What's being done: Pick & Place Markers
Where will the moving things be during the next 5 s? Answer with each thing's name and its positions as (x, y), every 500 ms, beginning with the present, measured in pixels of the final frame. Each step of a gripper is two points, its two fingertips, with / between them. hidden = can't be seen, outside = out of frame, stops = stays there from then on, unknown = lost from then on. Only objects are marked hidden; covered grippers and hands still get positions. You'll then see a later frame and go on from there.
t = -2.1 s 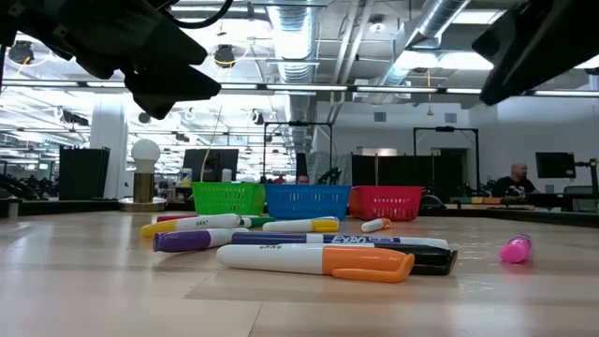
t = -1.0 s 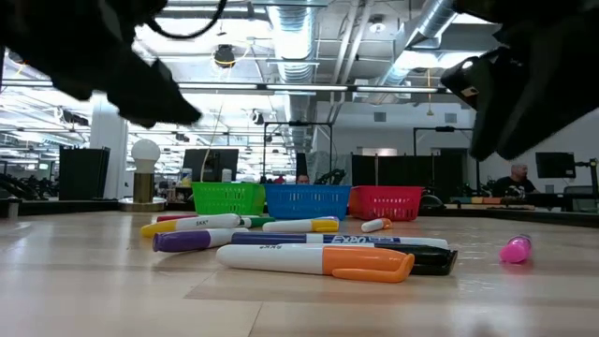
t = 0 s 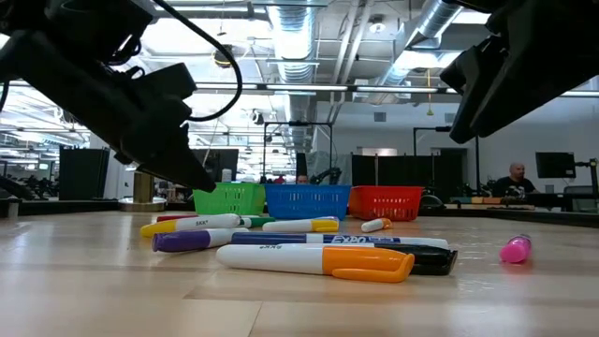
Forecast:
robot's left gripper: (203, 187)/(212, 189) (202, 189)/(211, 191) (211, 194)/(217, 196) (221, 141)/(227, 141) (228, 79)/(228, 72) (225, 87)/(226, 81) (227, 85)/(226, 76) (228, 85)/(222, 70) (218, 135)/(219, 125) (217, 196)/(226, 198) (217, 195)/(224, 195)
robot's right gripper: (473, 134)/(456, 140) (437, 129)/(427, 131) (389, 71)/(387, 73) (390, 54)/(392, 54) (383, 92)/(384, 95) (366, 126)/(368, 126) (371, 131)/(370, 133) (373, 125)/(371, 129) (381, 134)/(381, 135) (390, 127)/(390, 131) (394, 126)/(393, 130)

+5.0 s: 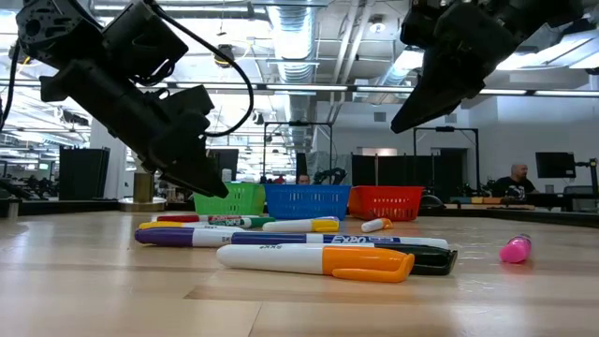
red Expo marker: (208, 220) (208, 220) (208, 220) (208, 220) (206, 219) (231, 163) (292, 207) (305, 221) stops
pink-capped marker: (320, 223) (320, 223) (320, 223) (320, 223) (320, 223) (320, 223) (332, 221) (341, 223) (346, 225) stops
robot's left gripper: (217, 195)/(224, 195) (203, 207)/(211, 208) (205, 208)/(213, 207) (205, 234)/(212, 238) (212, 227)/(213, 228) (248, 168)/(249, 168) (301, 120)/(302, 120) (315, 131)/(315, 131) (252, 188)/(252, 188) (250, 187)/(254, 186) (286, 159)/(291, 158)

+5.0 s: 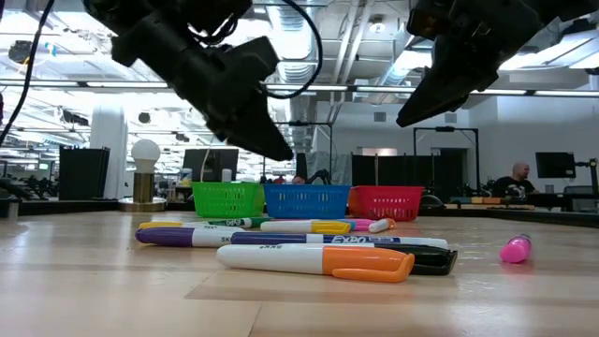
red Expo marker: (305, 222) (305, 222) (305, 222) (305, 222) (308, 222) (314, 223) (318, 223) (332, 135) (317, 144) (311, 157) hidden
orange-capped marker: (382, 225) (382, 225) (382, 225) (382, 225) (386, 225) (398, 226) (403, 227) stops
pink-capped marker: (346, 225) (346, 225) (346, 225) (346, 225) (349, 225) (356, 226) stops
robot's left gripper: (286, 159)/(291, 158) (303, 203)/(305, 204) (302, 207)/(304, 208) (297, 213)/(298, 214) (294, 231)/(296, 233) (296, 240)/(297, 241) (301, 226)/(302, 227) (313, 140)/(314, 139) (297, 141)/(299, 142) stops

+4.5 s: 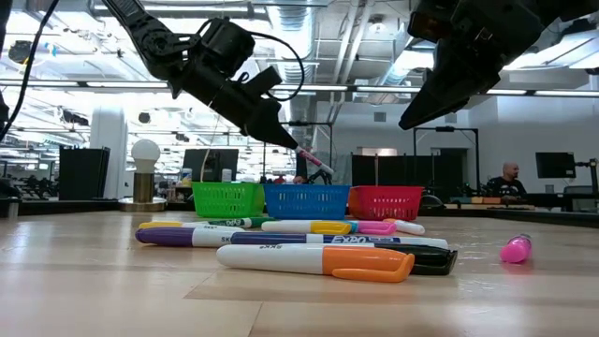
green Expo marker: (232, 223) (232, 223) (232, 223) (232, 223) (232, 223) (232, 223) (232, 223) (232, 223) (232, 223) (232, 216) (233, 200)
robot's left gripper: (293, 145)/(295, 146) (295, 144)/(297, 145) (296, 145)/(298, 145) (254, 180)/(256, 180) (244, 179)/(248, 176) (233, 194)/(242, 189) (230, 213)/(239, 210) (233, 213)/(242, 210) (233, 240)/(242, 241) stops

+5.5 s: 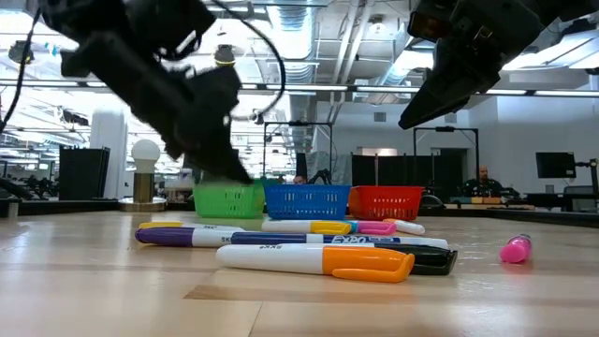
green Expo marker: (234, 184) (235, 152) (270, 128) (293, 143) (307, 153) hidden hidden hidden hidden hidden hidden
robot's left gripper: (246, 183)/(248, 183) (249, 147)/(252, 146) (286, 127)/(288, 126) (323, 142)/(326, 142) (317, 151)/(320, 152) (316, 152)/(320, 153) (313, 157)/(318, 158) (309, 155)/(313, 156) (251, 101)/(249, 96) (215, 82)/(208, 73) (194, 104)/(186, 95)
robot's right gripper: (403, 121)/(401, 126) (403, 121)/(401, 126) (403, 121)/(400, 126) (399, 122)/(397, 127) (401, 125)/(399, 129) (401, 124)/(399, 129) (401, 124)/(399, 129) (404, 127)/(401, 131) (396, 84)/(393, 95) (321, 93)/(320, 103) (310, 114)/(310, 122)

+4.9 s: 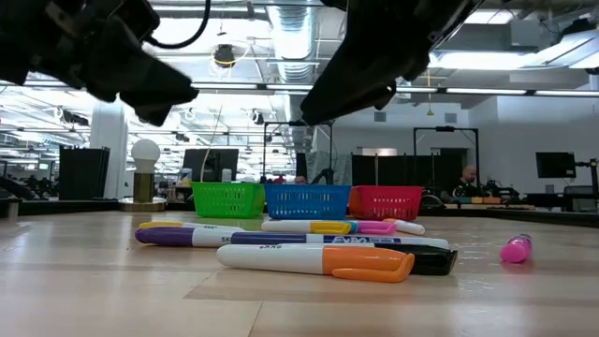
dark blue Expo marker: (339, 242) (339, 242) (339, 242) (339, 242) (339, 242) (339, 242) (339, 242) (339, 242) (342, 242) (332, 216) (319, 185)
robot's left gripper: (198, 96)/(190, 87) (183, 106)/(173, 96) stops
robot's right gripper: (307, 113)/(308, 121) (317, 153)/(317, 159) (314, 161)/(315, 167) (320, 160)/(320, 166) (339, 160)/(336, 167) (364, 177)/(359, 181) (379, 193)/(375, 195) (390, 268)/(385, 262) (392, 254)/(391, 253) (385, 222)/(383, 222) (361, 184)/(360, 184)

